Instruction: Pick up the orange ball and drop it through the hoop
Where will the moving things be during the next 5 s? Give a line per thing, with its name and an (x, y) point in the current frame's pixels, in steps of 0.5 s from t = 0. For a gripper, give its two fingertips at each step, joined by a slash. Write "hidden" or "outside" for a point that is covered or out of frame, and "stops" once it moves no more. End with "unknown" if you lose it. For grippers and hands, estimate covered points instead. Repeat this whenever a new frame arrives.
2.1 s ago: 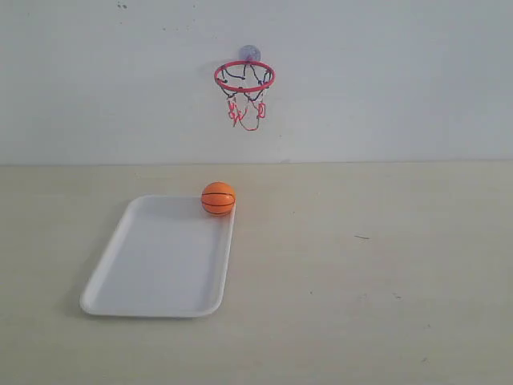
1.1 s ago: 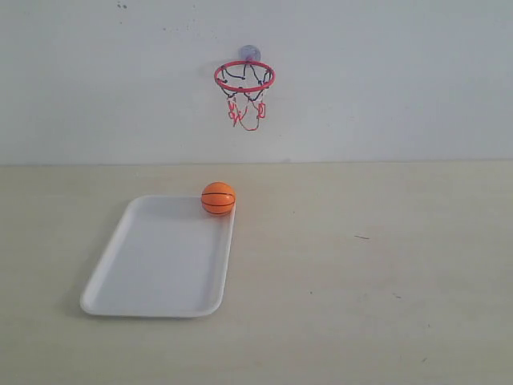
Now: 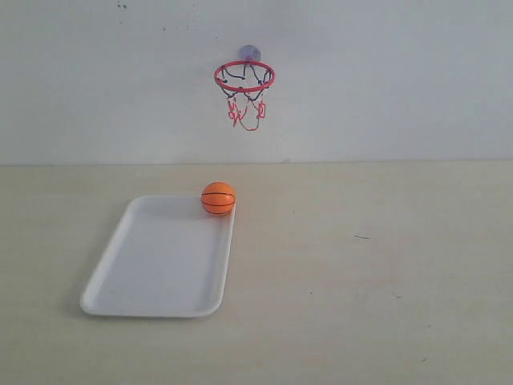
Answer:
robot's right gripper: outside (490, 152)/(491, 152) (299, 190)/(299, 190) (291, 149)/(291, 149) (236, 188)/(267, 184) (199, 183)/(241, 176) (206, 200)/(246, 189) (204, 195)/(244, 183) (209, 198)/(239, 185) (217, 239)/(245, 214) (237, 192)/(259, 177)

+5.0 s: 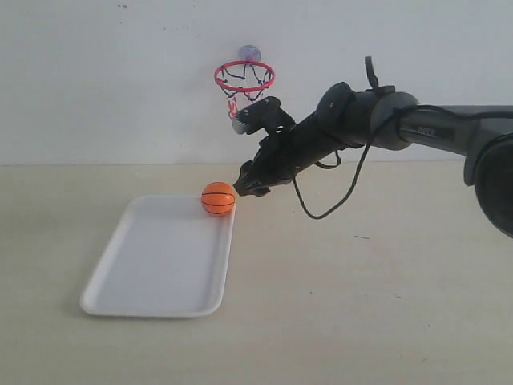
robot's right gripper: (237, 192)/(259, 177) (241, 195)/(264, 180) (238, 191)/(271, 176) (230, 183)/(258, 177) (216, 180)/(250, 187) (203, 185)/(236, 195) (212, 188)/(244, 195) (233, 203)/(254, 186) (225, 208)/(242, 183) (217, 210)/(233, 184) (219, 208)/(227, 196)

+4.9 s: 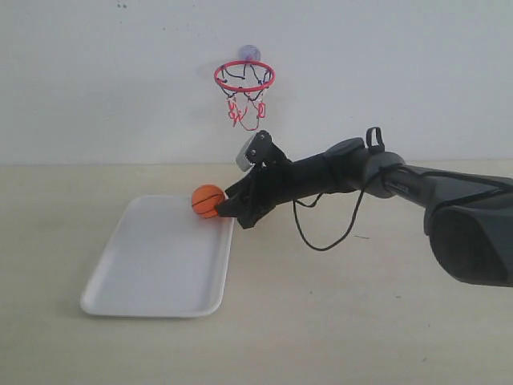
small orange basketball: (208, 201) (206, 197) (216, 198) (214, 198) (217, 198) (245, 165) (289, 111) (274, 72) (260, 33) (227, 97) (151, 143)
robot's right gripper: (217, 211)/(228, 194) (223, 210)/(233, 194) (214, 201)/(233, 181) (209, 200)/(225, 183) (211, 200)/(223, 185) (220, 157)/(232, 145) (288, 106)/(296, 98) (274, 47)/(292, 41) (253, 30)/(276, 21) (246, 43)/(272, 37) (309, 22)/(309, 22)

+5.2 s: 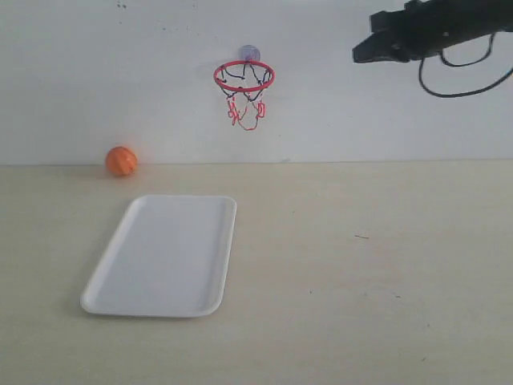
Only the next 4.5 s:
robot's right gripper: (357, 54)/(357, 54) (442, 35)/(442, 35) outside outside outside outside outside outside stops

